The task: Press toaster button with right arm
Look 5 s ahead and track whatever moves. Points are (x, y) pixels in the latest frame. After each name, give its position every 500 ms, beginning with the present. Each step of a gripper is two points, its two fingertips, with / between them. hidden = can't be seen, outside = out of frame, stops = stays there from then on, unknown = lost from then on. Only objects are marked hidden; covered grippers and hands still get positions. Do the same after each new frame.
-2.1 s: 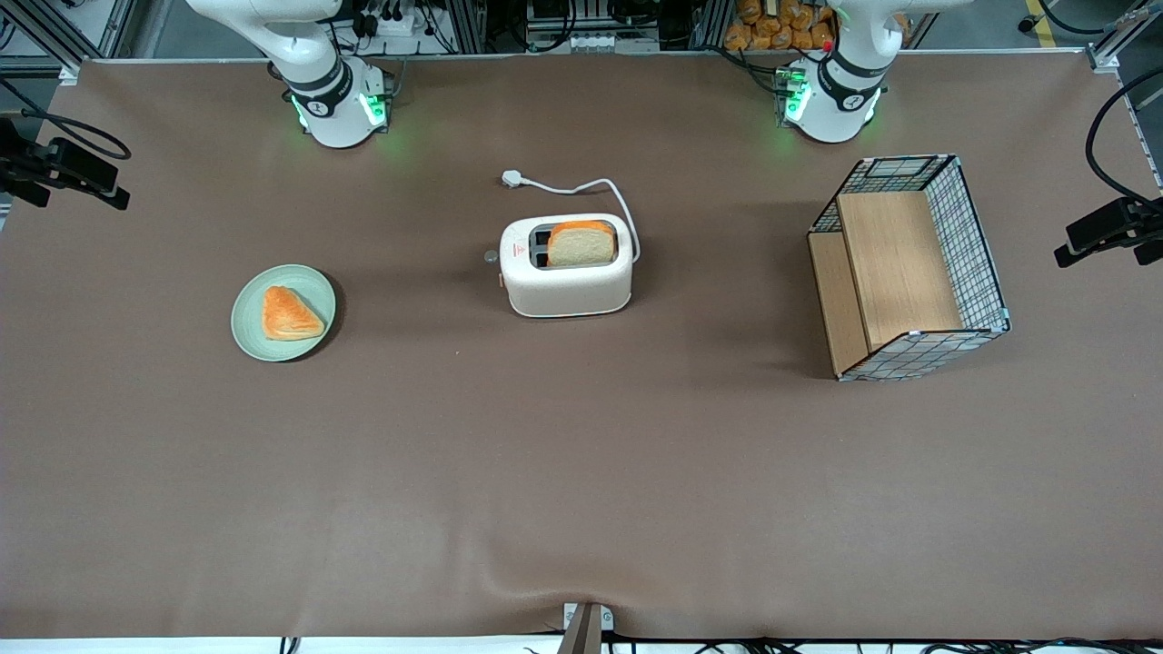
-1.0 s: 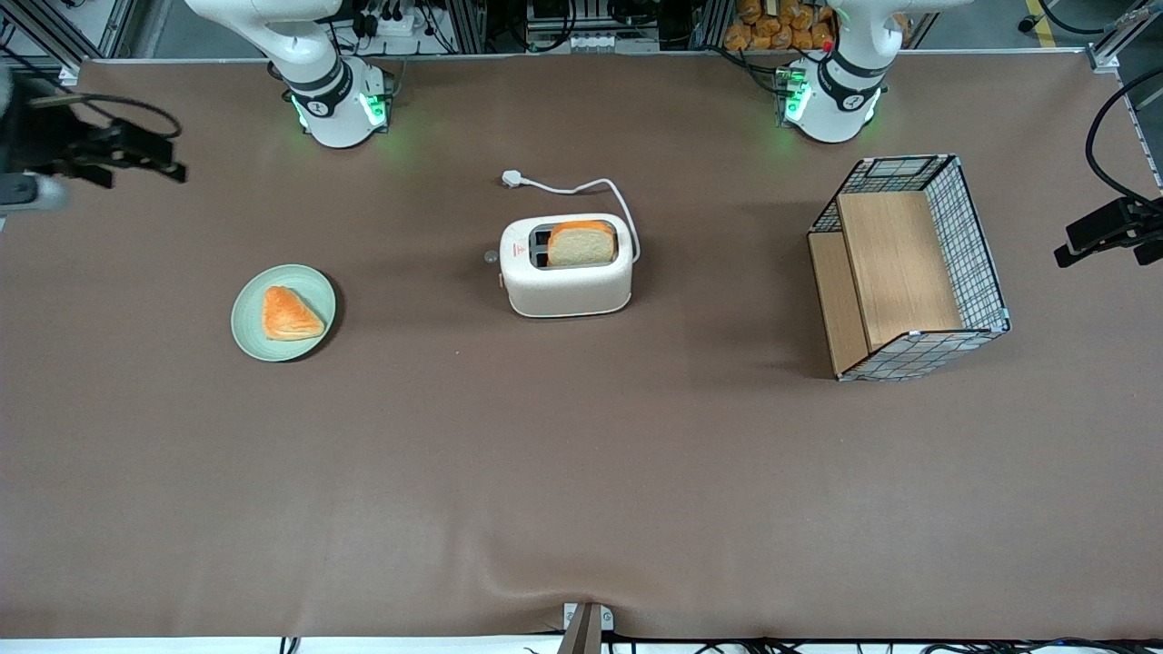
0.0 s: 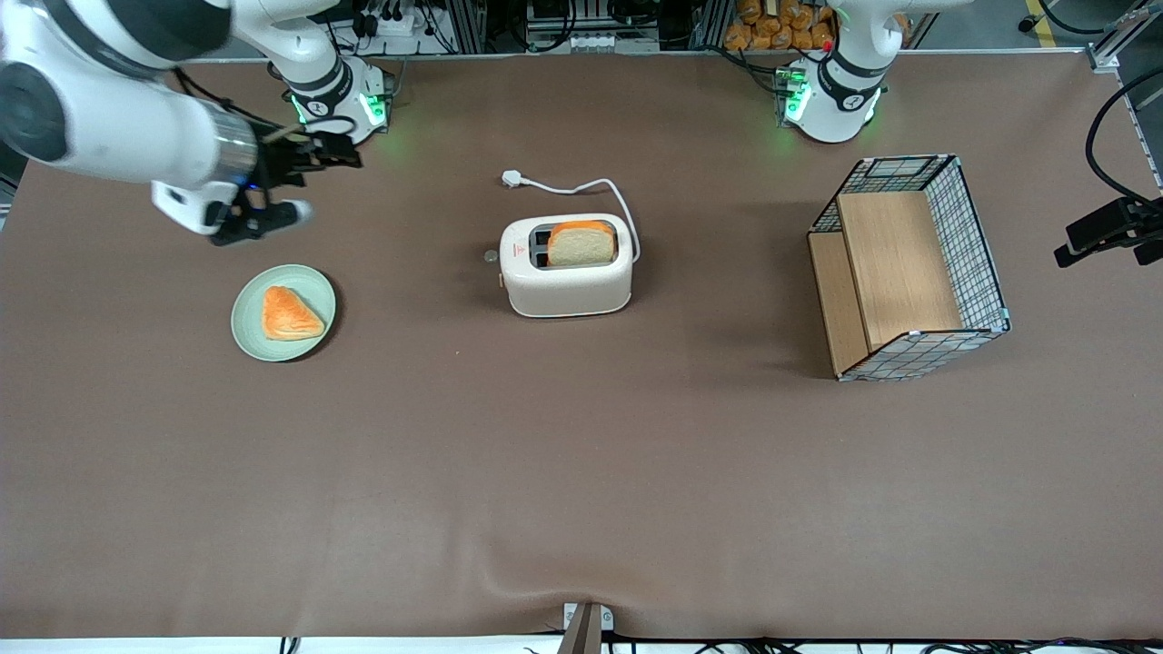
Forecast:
gripper: (309, 178)/(361, 160) (412, 185)/(439, 178) (464, 217)/(464, 217) (478, 247)/(479, 247) (487, 256)/(488, 256) (488, 263)/(489, 263) (490, 267)/(491, 267) (492, 271)/(492, 271) (492, 274)/(493, 274) (492, 274)/(493, 274) (485, 293)/(486, 293)

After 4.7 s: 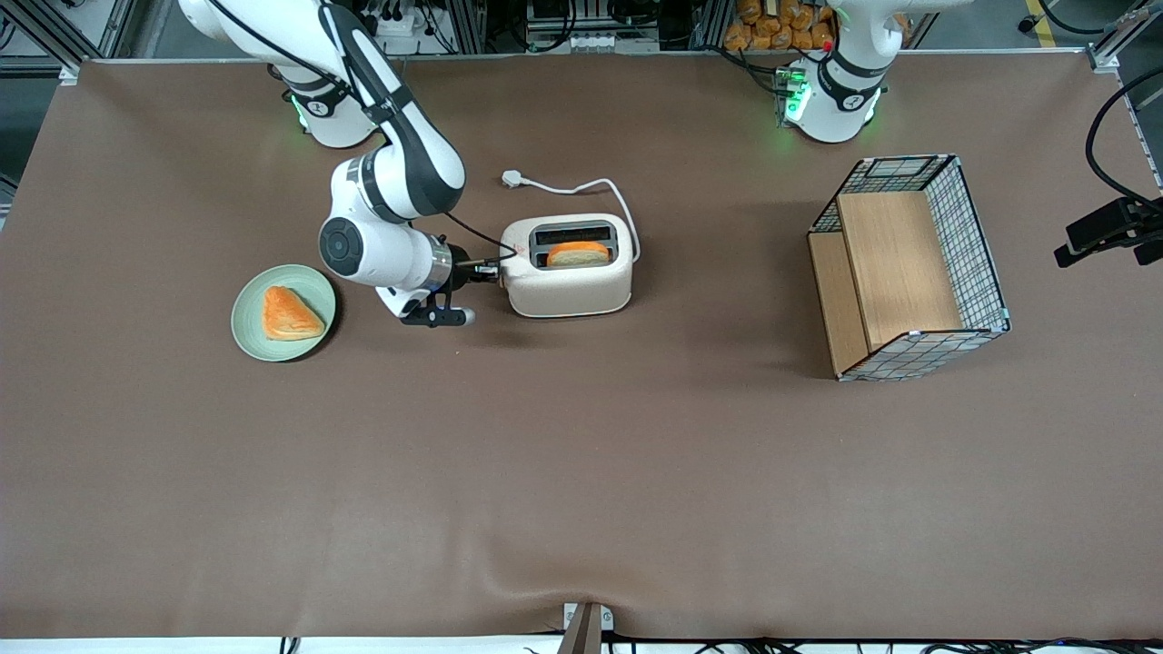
gripper: (493, 277)/(493, 277) (471, 303)/(477, 304) (391, 328)/(430, 329) (300, 344)/(347, 344) (211, 334)/(266, 333) (131, 299)/(194, 298) (99, 251)/(169, 247) (91, 221)/(162, 221) stops

